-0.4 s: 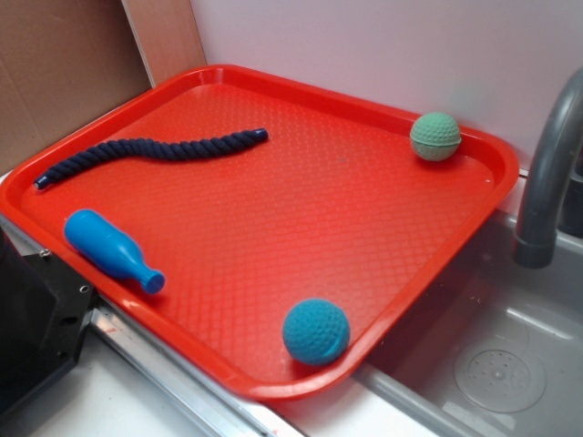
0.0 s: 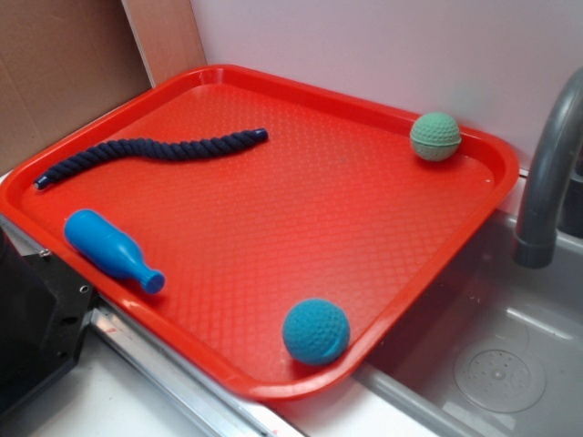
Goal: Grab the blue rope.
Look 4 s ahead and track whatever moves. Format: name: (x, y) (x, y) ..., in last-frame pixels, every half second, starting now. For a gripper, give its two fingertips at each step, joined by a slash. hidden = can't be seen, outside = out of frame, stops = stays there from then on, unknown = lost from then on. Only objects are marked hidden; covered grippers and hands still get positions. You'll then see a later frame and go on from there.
dark blue rope: (150, 149) (150, 149) (150, 149) (150, 149) (150, 149) (150, 149) (149, 149) (117, 102) (84, 44)
robot's right gripper: outside outside (80, 16)/(70, 48) (139, 74)/(136, 109) (176, 131)/(171, 165) (189, 149)/(183, 176) (191, 155)/(188, 170) (163, 106)/(167, 116) (132, 15)/(150, 14)

